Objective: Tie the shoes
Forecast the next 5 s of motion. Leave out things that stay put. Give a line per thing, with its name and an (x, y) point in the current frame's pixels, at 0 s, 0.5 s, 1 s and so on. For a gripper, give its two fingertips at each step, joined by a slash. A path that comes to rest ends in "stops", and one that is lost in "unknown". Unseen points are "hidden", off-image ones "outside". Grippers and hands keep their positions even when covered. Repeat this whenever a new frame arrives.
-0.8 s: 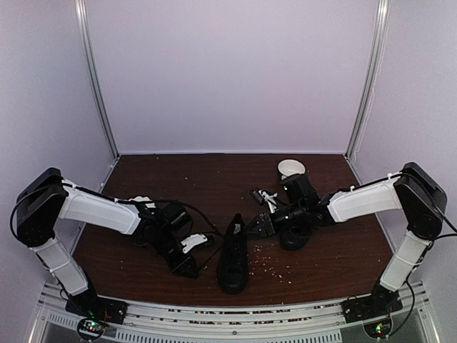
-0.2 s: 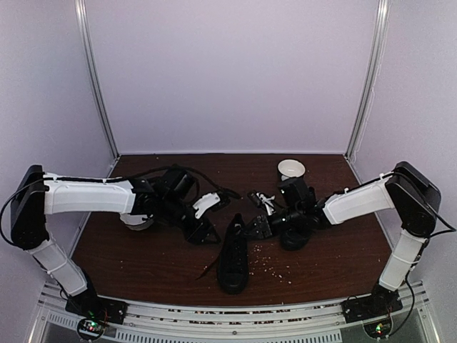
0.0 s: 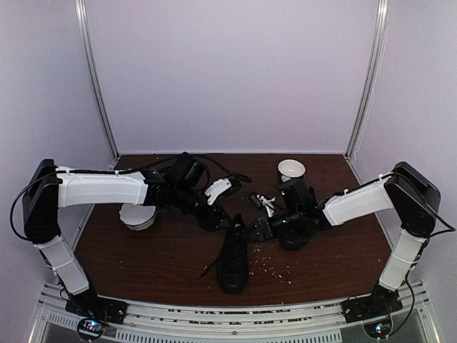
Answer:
robot's left gripper: (229, 218)/(234, 227) (236, 225)/(240, 233) (240, 231)/(240, 231) (224, 229)/(224, 229) (231, 215)/(231, 215) (223, 216)/(223, 216) (220, 220)/(220, 220) (215, 218)/(219, 220) (208, 214)/(212, 217) (210, 218)/(215, 225) (217, 227)/(220, 236)
robot's right gripper: (241, 237)/(246, 236) (242, 238)/(244, 237) (243, 239)/(243, 239) (250, 246)/(250, 246) (250, 246)/(250, 246) (249, 250)/(249, 250) (248, 251)/(248, 251) (247, 250)/(250, 249) (248, 235)/(251, 234) (249, 255)/(253, 251) (248, 251)/(248, 251)

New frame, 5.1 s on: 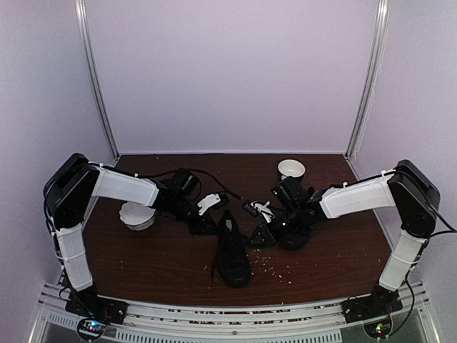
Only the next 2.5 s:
robot's left gripper: (218, 231)/(219, 233) (212, 237)/(212, 237) (217, 249)/(217, 249) (212, 243)/(215, 252) (165, 184)/(184, 198) (89, 179)/(116, 180)
robot's right gripper: (248, 245)/(248, 245) (247, 229)/(247, 229) (247, 229)/(247, 228) (259, 216)/(265, 213) (328, 172)/(350, 174) (355, 183)/(376, 192)

